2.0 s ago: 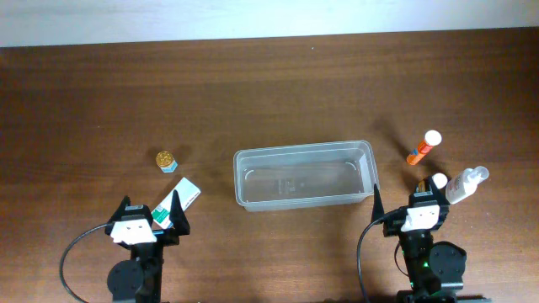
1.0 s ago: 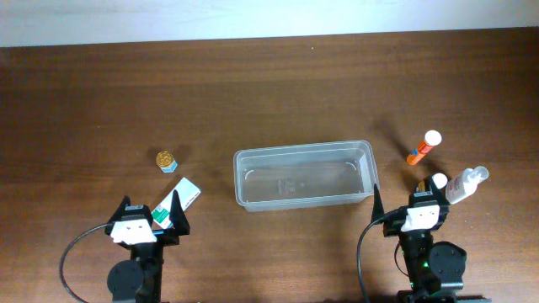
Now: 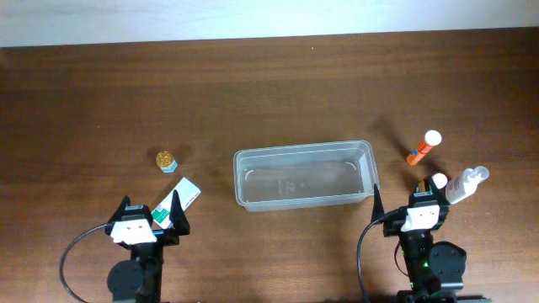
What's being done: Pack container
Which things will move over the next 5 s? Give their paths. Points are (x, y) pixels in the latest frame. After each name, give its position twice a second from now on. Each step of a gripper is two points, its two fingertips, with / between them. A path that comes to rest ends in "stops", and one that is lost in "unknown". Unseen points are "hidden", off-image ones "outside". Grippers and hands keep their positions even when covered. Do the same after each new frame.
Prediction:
orange tube with white cap: (424, 148) (424, 148) (424, 148) (424, 148) (424, 148) (423, 148) (419, 148) (413, 150) (384, 145) (371, 146) (369, 153)
left gripper: (126, 196)/(175, 190) (127, 196)/(176, 191) (127, 195)/(177, 191) (125, 182)/(172, 179) (135, 167)/(175, 163) stops
right gripper: (376, 184)/(430, 178) (378, 183)/(433, 177) (393, 171)/(448, 168) (410, 136)/(460, 141) (419, 120)/(463, 129) (418, 131)/(452, 140) (421, 136)/(436, 142) (416, 139)/(432, 145) (385, 136)/(401, 140) (370, 138)/(387, 141) (366, 144)/(383, 147)

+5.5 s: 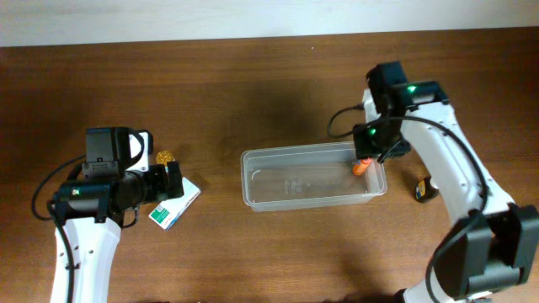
small dark bottle with white cap: (430, 188) (430, 188) (430, 188) (430, 186) (430, 185) (422, 183) (396, 181) (371, 180) (364, 180) stops
right gripper: (363, 150)/(379, 151) (413, 132)/(458, 139) (411, 166)/(454, 178) (418, 169)/(451, 179) (425, 170)/(448, 178) (422, 171)/(438, 176) (395, 171)/(412, 175) (369, 172)/(386, 174) (362, 170)/(385, 172) (429, 133)/(476, 147) (465, 155)/(502, 184)

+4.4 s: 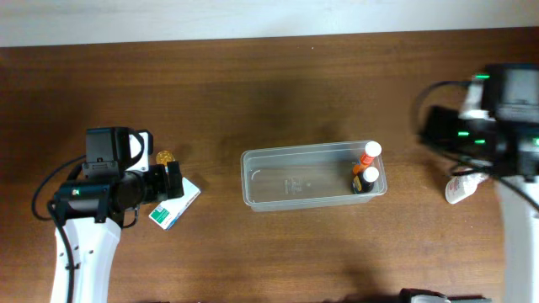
white bottle with clear cap: (465, 185) (465, 185) (465, 185) (453, 173) (399, 148) (361, 149) (352, 157) (352, 157) (349, 157) stops
right gripper: (424, 130)/(472, 141) (464, 153)/(504, 184) (469, 167)/(485, 179) (456, 160)/(471, 172) (408, 144)/(421, 154) (360, 141)/(376, 143) (350, 143)/(367, 145) (350, 143)/(367, 145) (345, 144)/(362, 144) (342, 146)/(364, 143) (339, 147)/(366, 142)

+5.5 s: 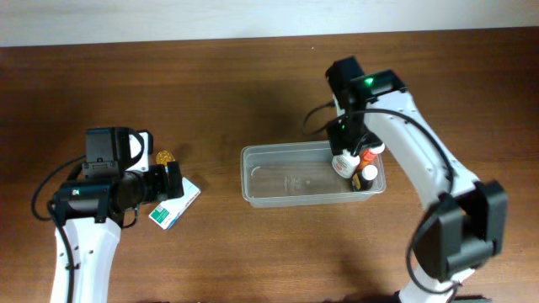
white and green medicine box: (175, 203) (175, 203) (175, 203) (174, 203) (173, 203) (171, 203) (171, 203) (174, 202) (179, 203) (235, 184) (272, 177)
left gripper: (135, 167)/(175, 163) (146, 181)/(188, 180) (157, 194)/(200, 197) (155, 194)/(199, 197) (154, 194)/(197, 196) (152, 189)/(195, 191) (152, 183)/(195, 185) (155, 194)/(193, 196) (167, 194)/(191, 194) (223, 177)/(246, 187) (262, 168)/(282, 187)
right gripper: (336, 149)/(367, 141) (376, 138)/(413, 141) (416, 127)/(459, 140) stops

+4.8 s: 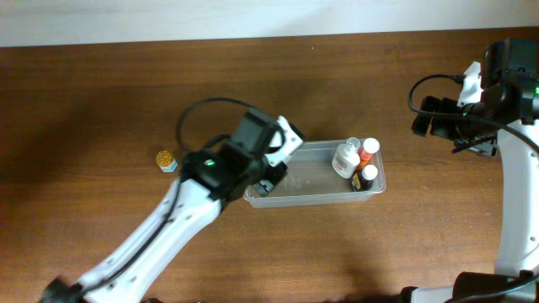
white and green medicine box: (268, 173) (279, 182) (285, 186) (285, 186) (285, 186) (285, 186) (285, 186) (285, 186) (283, 186) stops
small jar with gold lid: (167, 162) (167, 162) (167, 162) (167, 162) (170, 161) hidden hidden hidden hidden (328, 183) (342, 186)
left gripper: (256, 166)/(280, 182) (271, 171)/(285, 195) (170, 133)/(213, 140) (147, 151)/(188, 147) (159, 158)/(181, 155) (189, 159)/(208, 159) (224, 159)/(242, 162) (259, 158)/(277, 165) (285, 162)/(301, 171) (309, 166)/(323, 178) (226, 124)/(263, 135)
right gripper: (415, 127)/(458, 140) (415, 127)/(458, 140) (415, 127)/(458, 140) (415, 128)/(458, 141) (415, 129)/(458, 141) (415, 129)/(458, 141) (415, 129)/(458, 141) (415, 129)/(458, 141) (415, 129)/(458, 141) (415, 129)/(458, 141) (394, 119)/(441, 124)

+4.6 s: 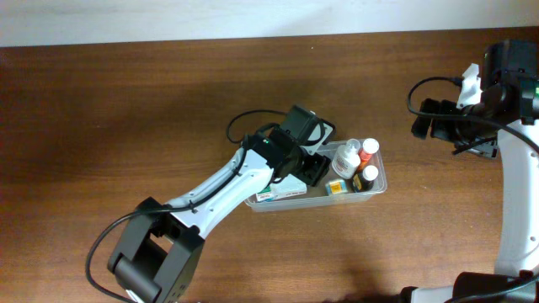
left gripper: (304, 161)/(322, 181) (206, 114)/(248, 123) (137, 135)/(181, 131) (136, 169)/(180, 166) (136, 203)/(180, 200) (135, 237)/(179, 235) (135, 237)/(179, 235) (135, 237)/(179, 235) (131, 238)/(176, 236) (131, 222)/(178, 219) (132, 206)/(180, 203)
right gripper: (415, 130)/(458, 142) (389, 116)/(436, 120) (388, 124)/(436, 124) (387, 144)/(437, 142) (385, 165)/(438, 161) (384, 185)/(440, 179) (375, 181)/(427, 174) stops

